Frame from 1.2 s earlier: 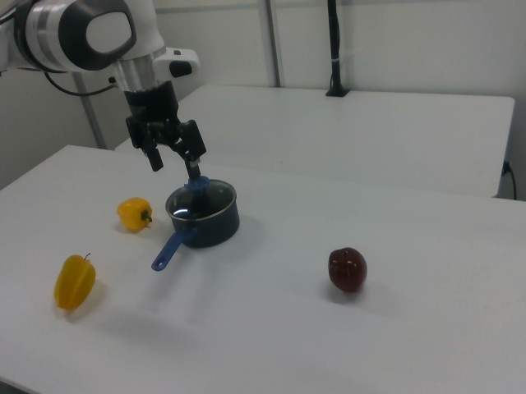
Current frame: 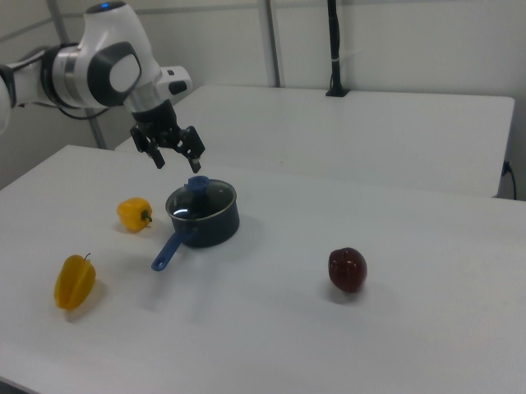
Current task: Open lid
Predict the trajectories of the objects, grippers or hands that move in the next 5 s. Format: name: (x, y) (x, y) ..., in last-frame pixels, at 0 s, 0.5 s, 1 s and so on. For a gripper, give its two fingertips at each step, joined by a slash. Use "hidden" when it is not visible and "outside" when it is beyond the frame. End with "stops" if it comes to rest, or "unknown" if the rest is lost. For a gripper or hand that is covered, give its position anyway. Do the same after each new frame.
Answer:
glass lid with blue knob: (201, 199) (201, 199) (201, 199) (201, 199) (201, 199) (201, 199) (200, 197) (203, 199) (225, 222) (246, 246) (250, 258)
black two-finger gripper: (160, 167)/(196, 172) (174, 177)/(209, 182) (182, 182)/(216, 187) (181, 181)/(215, 185) (179, 181)/(212, 185) (182, 183)/(208, 184) (185, 181)/(206, 181) (190, 183)/(208, 182) (211, 205)/(230, 207) (233, 226)/(253, 231) (235, 237)/(258, 244)

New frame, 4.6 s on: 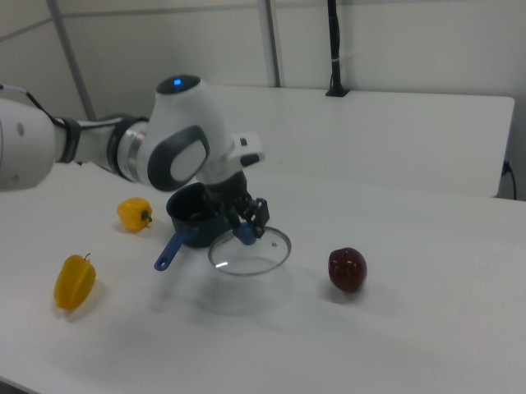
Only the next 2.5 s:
glass lid with blue knob: (250, 250) (250, 260) (250, 269) stops
black two-finger gripper: (237, 231)/(257, 236) (234, 239)/(258, 246) (232, 248)/(259, 255) (201, 224)/(232, 231) (161, 191)/(196, 196) (127, 163)/(165, 167)

